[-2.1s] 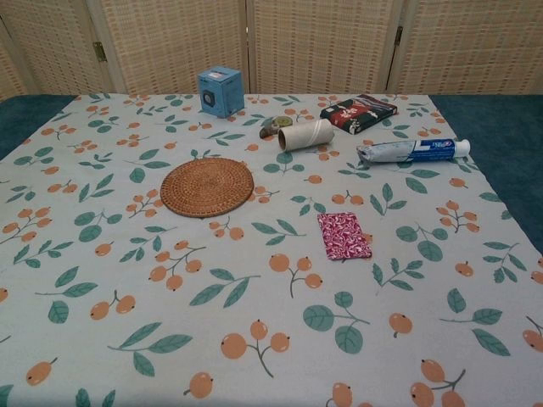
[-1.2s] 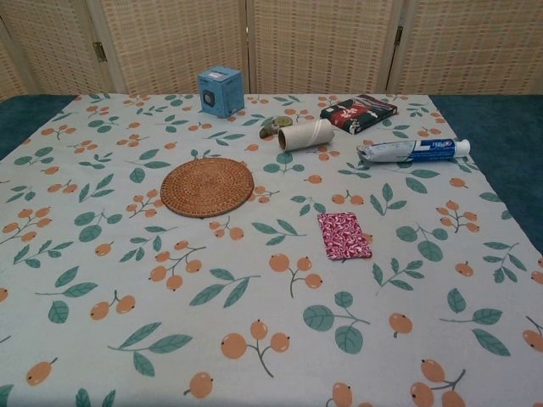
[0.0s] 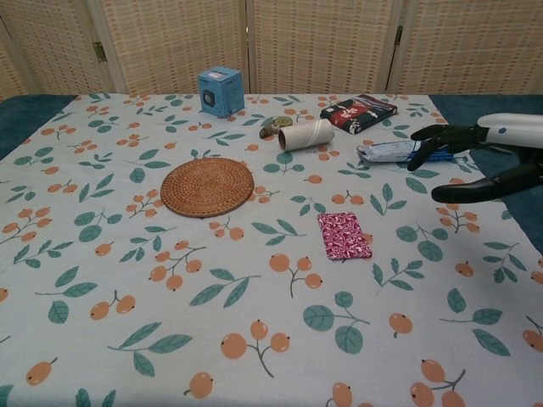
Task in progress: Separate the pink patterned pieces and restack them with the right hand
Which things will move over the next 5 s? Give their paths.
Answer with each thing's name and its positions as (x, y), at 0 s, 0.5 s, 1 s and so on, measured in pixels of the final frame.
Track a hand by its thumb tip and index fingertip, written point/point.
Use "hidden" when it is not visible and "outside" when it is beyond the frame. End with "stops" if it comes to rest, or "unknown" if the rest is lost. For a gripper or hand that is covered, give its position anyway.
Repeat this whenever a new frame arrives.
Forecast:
pink patterned piece: (344, 236) (344, 236) (344, 236) (346, 236) (361, 235) (402, 232) (421, 231) stops
pink patterned piece: (344, 236) (344, 236) (344, 236) (345, 236) (353, 235) (372, 233) (373, 233) (373, 233) (378, 234) (396, 238) (398, 240)
right robot hand: (435, 194)/(411, 167) (382, 233)/(372, 203) (351, 252)/(348, 220) (335, 261)/(335, 228) (351, 265)/(350, 233) (396, 258)/(393, 225) (408, 241)/(405, 210) (370, 233)/(371, 205) (357, 240)/(360, 212) (373, 257)/(372, 226) (403, 265)/(397, 228)

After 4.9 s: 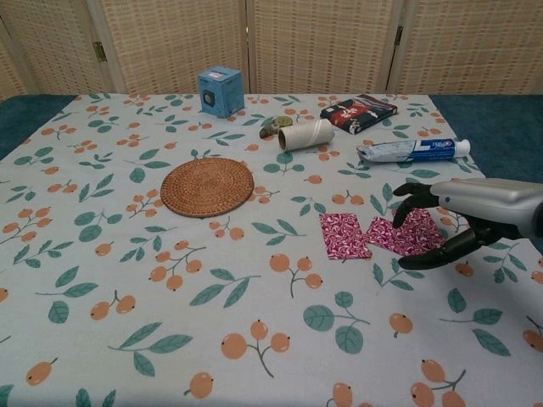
pink patterned piece: (398, 239) (398, 243) (401, 269) (402, 275) (398, 276) (384, 281) (384, 281) (384, 281) (413, 283) (421, 285) (422, 286)
right robot hand: (401, 263)/(396, 226) (407, 276)/(401, 239) (426, 308)/(411, 262) (451, 314)/(433, 265) (446, 318)/(428, 270) (434, 341)/(408, 287) (386, 307)/(371, 260) (373, 307)/(361, 263) (401, 316)/(387, 269) (410, 277)/(395, 232) (424, 252)/(387, 187)

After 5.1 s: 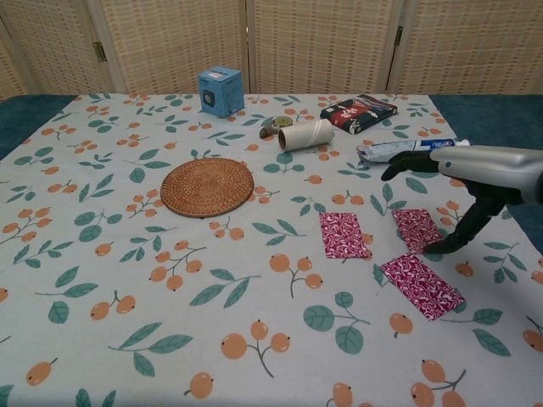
pink patterned piece: (343, 235) (343, 235) (343, 235) (343, 235) (343, 235) (343, 235) (346, 235) (376, 209) (414, 224) (419, 228) (425, 229)
right robot hand: (428, 248)/(384, 178) (380, 254)/(351, 188) (348, 259)/(330, 201) (338, 255)/(324, 204) (339, 259)/(327, 209) (341, 260)/(329, 210) (345, 259)/(333, 209) (381, 232)/(361, 184) (423, 248)/(396, 199) (428, 251)/(403, 203) (434, 252)/(407, 203)

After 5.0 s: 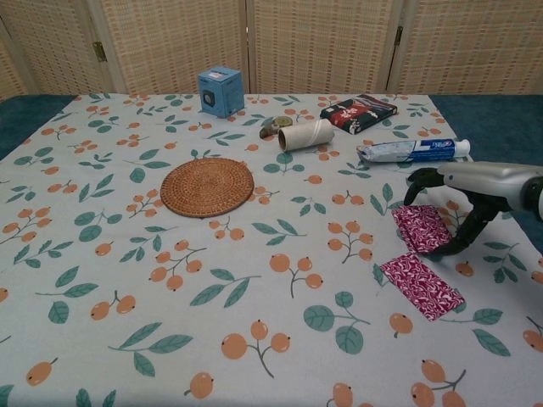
pink patterned piece: (422, 286) (422, 286) (422, 286) (422, 286) (422, 286) (423, 287) (425, 279) (424, 237) (424, 222) (421, 226) (424, 232)
right robot hand: (434, 252)/(407, 203) (434, 250)/(400, 192) (456, 295)/(397, 225) (446, 314)/(386, 247) (447, 319)/(386, 252) (448, 319)/(393, 257) (448, 305)/(399, 249) (444, 261)/(411, 213) (441, 241)/(418, 200) (436, 246)/(410, 202) (438, 249)/(410, 200)

